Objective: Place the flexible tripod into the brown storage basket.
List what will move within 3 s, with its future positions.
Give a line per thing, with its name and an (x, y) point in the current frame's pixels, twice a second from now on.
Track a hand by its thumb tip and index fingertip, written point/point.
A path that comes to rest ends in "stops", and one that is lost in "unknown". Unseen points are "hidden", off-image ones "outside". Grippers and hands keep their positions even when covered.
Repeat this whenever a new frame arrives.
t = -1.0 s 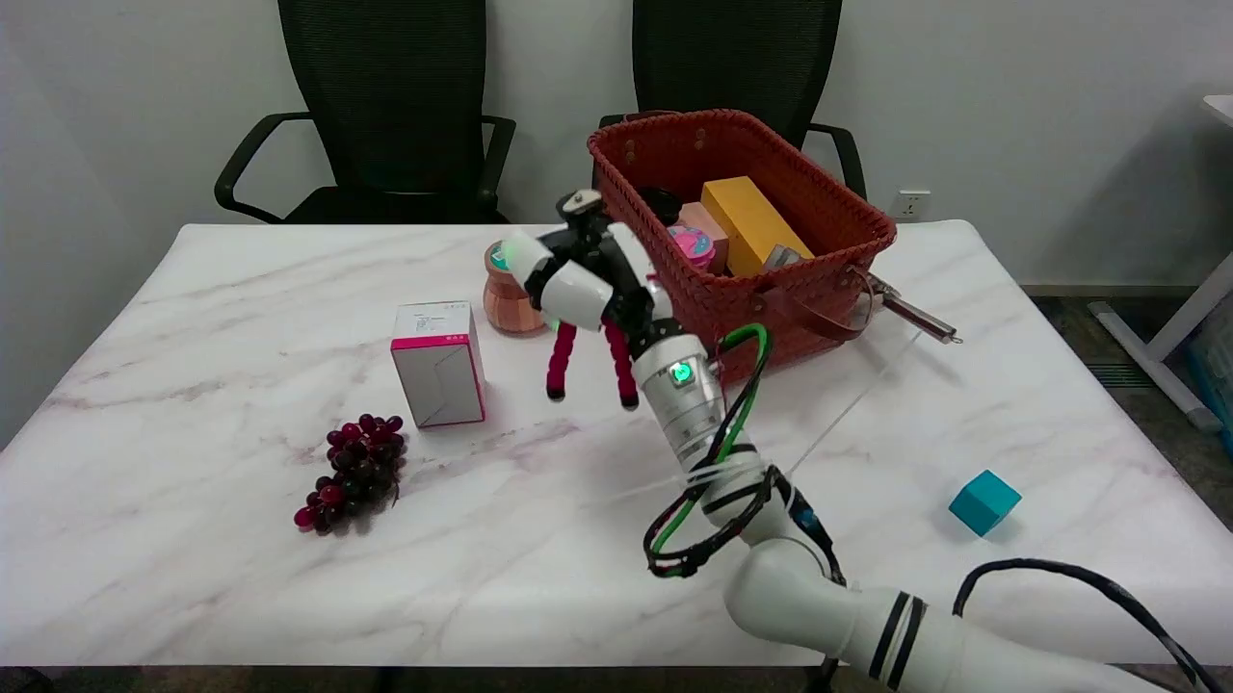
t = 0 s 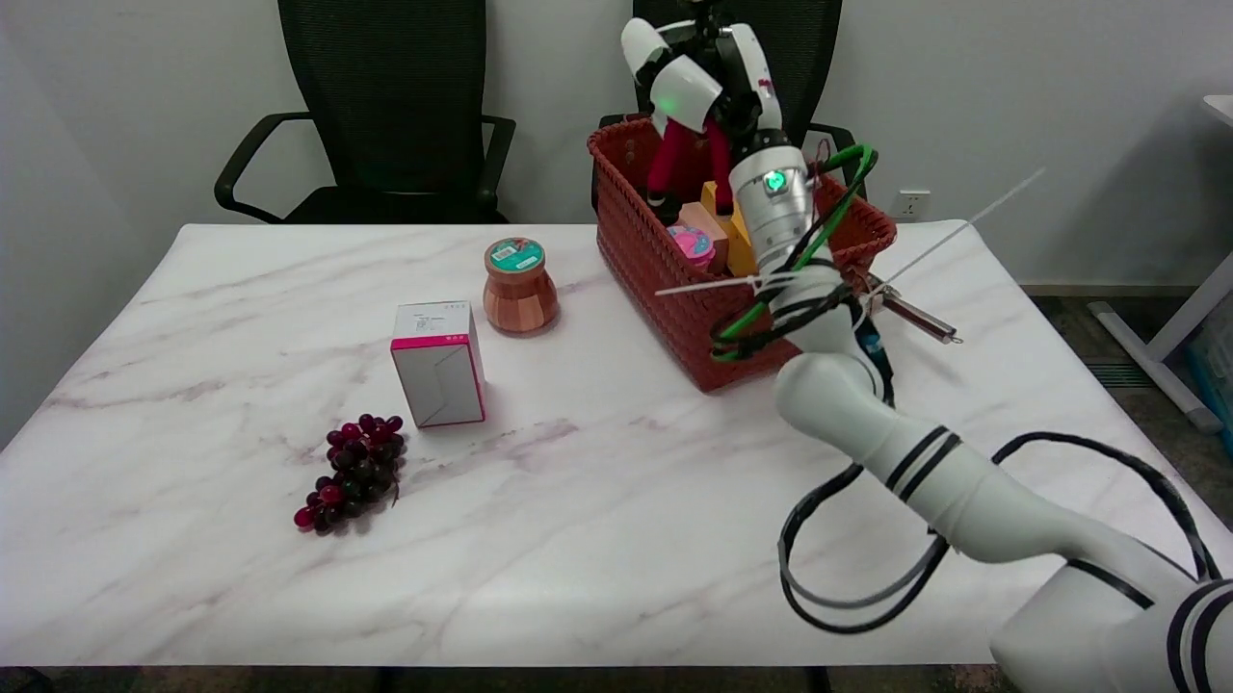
red and black flexible tripod: (694, 117) (719, 121) (747, 164) (720, 217) (717, 235) stops
white robot hand: (634, 33)/(667, 31) (657, 69)/(680, 64) (688, 129)/(715, 116) (654, 182)/(705, 71) (660, 137)/(731, 9) (732, 104)/(835, 0) (811, 148)/(925, 2)

